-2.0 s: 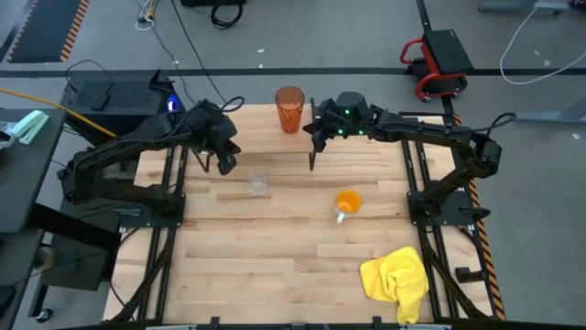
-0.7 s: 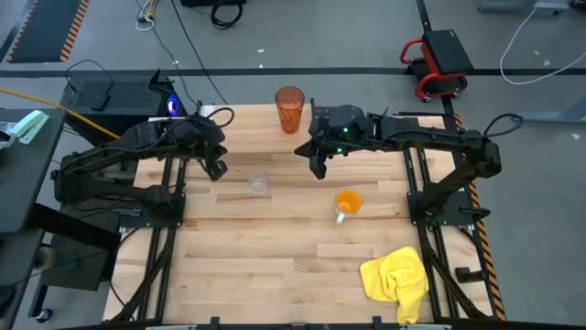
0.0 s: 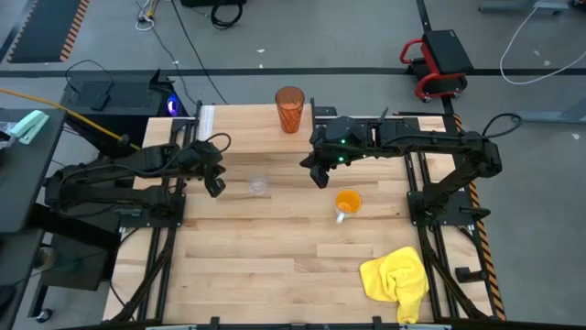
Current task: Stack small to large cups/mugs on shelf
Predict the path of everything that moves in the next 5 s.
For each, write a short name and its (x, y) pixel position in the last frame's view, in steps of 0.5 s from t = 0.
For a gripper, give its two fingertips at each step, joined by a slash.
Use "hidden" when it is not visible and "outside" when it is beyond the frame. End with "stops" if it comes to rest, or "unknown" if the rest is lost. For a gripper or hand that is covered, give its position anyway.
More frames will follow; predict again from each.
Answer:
yellow mug with white handle: (347, 204) (347, 204) (347, 204) (347, 204) (347, 204) (346, 204) (344, 206) (339, 206) (333, 202) stops
robot's left gripper: (225, 170)/(226, 171) (229, 184)/(230, 185) (234, 194)/(235, 196) stops
robot's right gripper: (300, 166)/(301, 165) (332, 182)/(333, 182) (351, 185)/(352, 184) (356, 192)/(363, 186) (353, 196)/(359, 190) (351, 199)/(357, 194) (345, 196)/(350, 192) (342, 193)/(344, 191) (336, 192)/(338, 190) (334, 187)/(336, 185) (330, 191)/(333, 189)

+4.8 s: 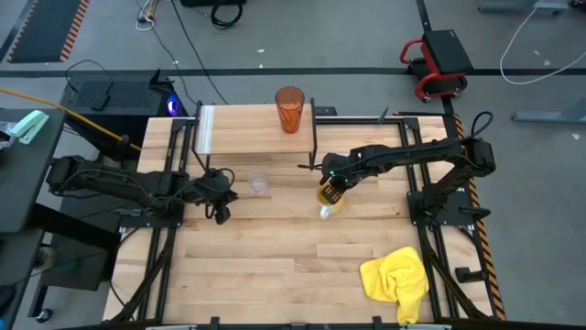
robot's right gripper: (333, 189)/(334, 187) (329, 191)/(333, 186) (335, 186)/(339, 181) (352, 192)/(357, 187) (357, 204)/(362, 199) (362, 200)/(368, 196) (352, 186)/(357, 184) (339, 189)/(344, 186) (334, 189)/(339, 185) (337, 192)/(342, 189) (336, 196)/(340, 193)

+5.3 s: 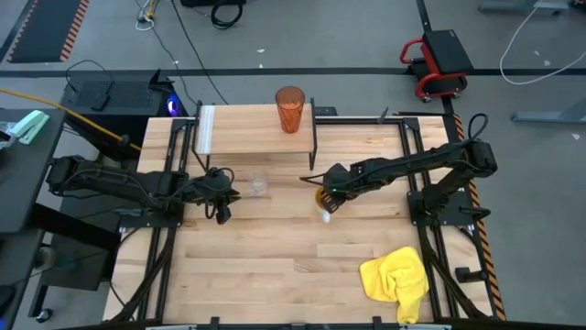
yellow mug with white handle: (328, 201) (320, 199) (303, 182) (276, 163) (265, 151) (259, 141) (260, 139) (261, 139) (261, 139) (261, 141) (258, 144)
robot's left gripper: (239, 194)/(241, 198) (239, 194)/(241, 198) (239, 194)/(241, 198) (240, 189)/(242, 192) (242, 174)/(244, 177) (244, 161)/(246, 163) (247, 155)/(249, 157) (247, 155)/(249, 158) (247, 153)/(249, 155) (233, 143)/(235, 146) (223, 137)/(225, 139)
robot's right gripper: (333, 197)/(337, 194) (325, 192)/(325, 191) (314, 168)/(314, 168) (285, 149)/(285, 149) (272, 139)/(273, 138) (266, 126)/(266, 125) (266, 126)/(266, 125) (266, 136)/(266, 135) (269, 129)/(270, 128) (269, 127)/(269, 126) (259, 126)/(259, 125)

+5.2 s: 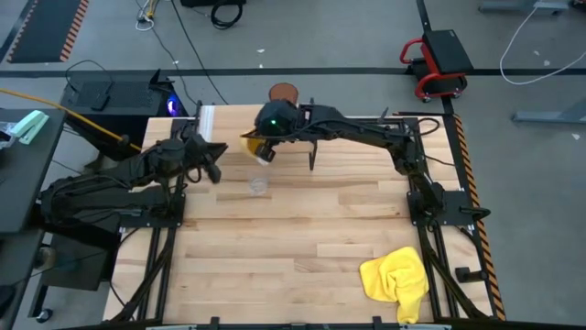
yellow mug with white handle: (256, 146) (289, 187) (280, 217) (278, 214) (277, 214) (276, 216) stops
robot's left gripper: (226, 144)/(228, 146) (232, 170)/(233, 172) (235, 199)/(235, 201) (240, 218)/(240, 220) (249, 224)/(249, 226) (250, 220)/(250, 223) (250, 220)/(250, 223) (250, 220)/(251, 224) (252, 215)/(253, 220) (252, 198)/(254, 202) (252, 194)/(254, 199)
robot's right gripper: (262, 132)/(262, 131) (295, 176)/(295, 175) (284, 209)/(285, 208) (279, 202)/(280, 202) (281, 204)/(281, 203) (281, 208)/(281, 207) (277, 209)/(279, 206) (274, 211)/(276, 206) (276, 205)/(278, 199) (309, 193)/(312, 188) (328, 209)/(332, 204)

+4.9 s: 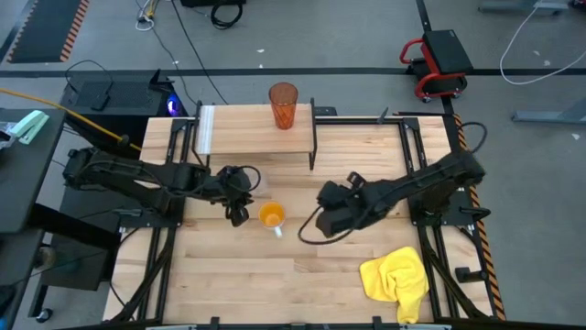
yellow mug with white handle: (272, 216) (271, 216) (271, 216) (270, 216) (265, 209) (256, 171) (246, 133) (247, 120) (250, 116) stops
robot's left gripper: (252, 196)/(253, 201) (261, 201)/(263, 206) (263, 201)/(265, 206) (264, 203)/(265, 205) (264, 202)/(264, 203) (251, 166)/(252, 167) (239, 122)/(239, 123) (239, 110)/(240, 110) (243, 106)/(244, 107) stops
robot's right gripper: (327, 202)/(330, 197) (331, 216)/(334, 211) (331, 215)/(334, 211) (331, 216)/(333, 211) (331, 215)/(333, 211) (331, 215)/(333, 211) (331, 215)/(333, 210) (328, 204)/(330, 201) stops

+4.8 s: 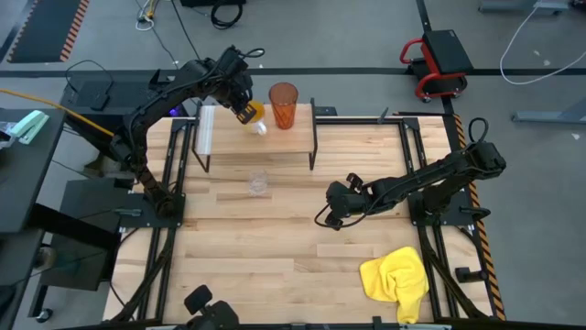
robot's left gripper: (243, 105)/(245, 108) (242, 105)/(246, 108) (239, 104)/(243, 108) (237, 104)/(241, 108) (236, 120)/(240, 125) (235, 134)/(238, 139) (228, 140)/(231, 144) (224, 145)/(227, 149) (230, 144)/(232, 148) (237, 146)/(240, 149) (236, 135)/(239, 138)
robot's right gripper: (327, 201)/(329, 198) (327, 201)/(329, 198) (327, 201)/(328, 198) (321, 200)/(323, 197) (313, 199)/(314, 196) (306, 189)/(308, 186) (296, 177)/(297, 174) (296, 167)/(297, 165) (293, 166)/(293, 165) (286, 147)/(287, 147) (270, 133)/(271, 133)

